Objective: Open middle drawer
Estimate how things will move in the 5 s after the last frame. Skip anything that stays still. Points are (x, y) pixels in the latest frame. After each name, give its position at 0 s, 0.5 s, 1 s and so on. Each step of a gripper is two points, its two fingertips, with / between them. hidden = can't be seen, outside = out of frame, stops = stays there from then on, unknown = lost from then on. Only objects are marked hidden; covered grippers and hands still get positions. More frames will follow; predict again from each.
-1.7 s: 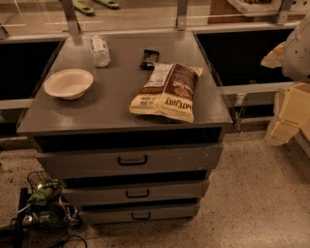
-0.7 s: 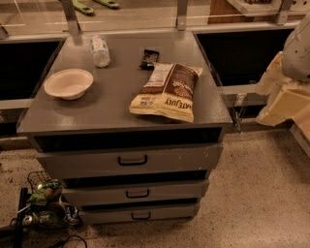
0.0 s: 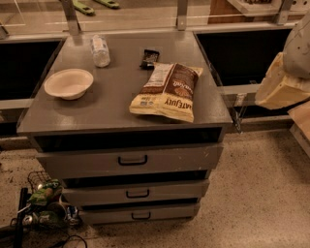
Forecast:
robot gripper: (256, 97)/(256, 103) (251, 114)/(251, 120) (240, 132)/(240, 138) (226, 148)/(228, 154) (218, 162)/(220, 167) (214, 174)/(216, 179) (210, 185)/(212, 191) (205, 197)/(207, 202) (199, 208)/(200, 213) (193, 216)/(194, 221) (192, 217)/(193, 222)

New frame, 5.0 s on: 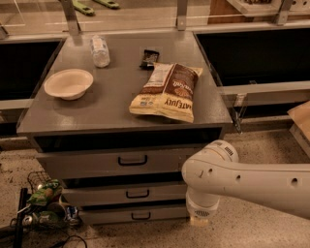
robot gripper: (192, 217)/(193, 222) (187, 211)/(187, 216) (184, 206)/(183, 210) (182, 202)/(181, 207) (182, 202)/(181, 207) (186, 189)/(182, 221) (190, 175)/(182, 235) (186, 175)/(177, 233) (185, 175)/(176, 231) (187, 177)/(177, 232) (189, 178)/(178, 234)

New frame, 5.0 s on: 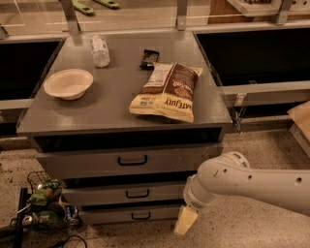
robot gripper: (189, 178)/(178, 234) (186, 187)/(176, 242) (184, 188)/(174, 241) (183, 185)/(171, 237) (182, 183)/(168, 232) (177, 176)/(164, 223) (175, 175)/(161, 221) (174, 174)/(157, 219) (170, 177)/(155, 220) (167, 182)/(154, 219) (164, 188)/(156, 212)

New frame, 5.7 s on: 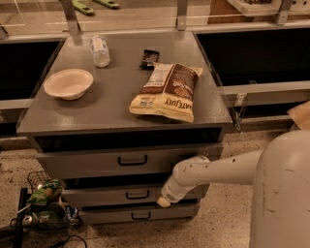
gray drawer with black handle: (137, 190) (137, 190) (137, 191) (137, 193) (137, 195) (137, 197) (137, 199) (137, 202) stops
robot gripper: (160, 197)/(158, 203) (161, 196)/(159, 201) (162, 195)/(160, 201) (162, 196)/(160, 201) (163, 197)/(161, 203) (163, 199)/(161, 205) (165, 200)/(162, 208) (167, 204)/(164, 213) (167, 208)/(165, 216) (168, 209)/(166, 216) (169, 207)/(165, 218)

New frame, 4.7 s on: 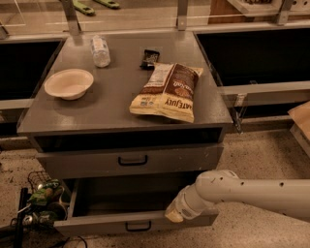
gray drawer with black handle: (137, 205) (137, 205) (137, 205) (137, 205) (137, 205) (137, 205) (137, 206) (137, 207) (137, 208) (137, 211) (137, 216)
robot gripper: (168, 209)/(166, 216) (171, 203)/(164, 223) (177, 192)/(163, 239) (178, 193)/(163, 239) (179, 199)/(164, 242) (178, 201)/(164, 240) (174, 207)/(164, 232) (172, 210)/(164, 230) (170, 213)/(164, 229) (171, 219)/(165, 236) (172, 225)/(166, 244)

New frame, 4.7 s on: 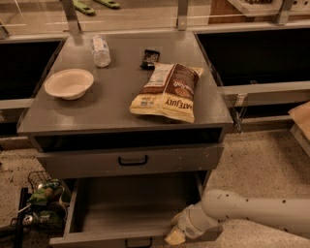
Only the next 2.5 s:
gray drawer with black handle: (137, 214) (137, 217) (137, 220) (137, 223) (137, 226) (137, 229)
robot gripper: (172, 222)/(166, 240) (172, 227)/(166, 246) (172, 232)/(166, 246) (172, 237)/(167, 246) (172, 239)/(167, 246) (172, 242)/(167, 246)

